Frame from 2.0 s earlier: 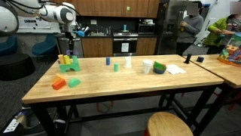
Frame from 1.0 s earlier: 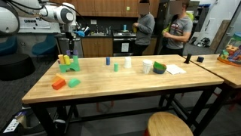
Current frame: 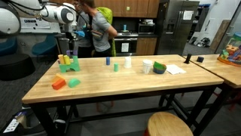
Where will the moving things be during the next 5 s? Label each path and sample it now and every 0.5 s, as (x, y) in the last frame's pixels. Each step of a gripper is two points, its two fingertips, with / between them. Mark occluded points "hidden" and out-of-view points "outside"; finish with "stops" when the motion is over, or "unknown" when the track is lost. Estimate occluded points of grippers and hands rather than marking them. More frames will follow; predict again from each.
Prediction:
gripper: (73, 53)/(72, 55) (73, 53)/(72, 55) (74, 51)/(72, 54) (77, 41)/(75, 44) (83, 38)/(81, 41) (95, 40)/(89, 43) (96, 41)/(89, 44) (97, 43)/(88, 46) (101, 42)/(91, 44) stops

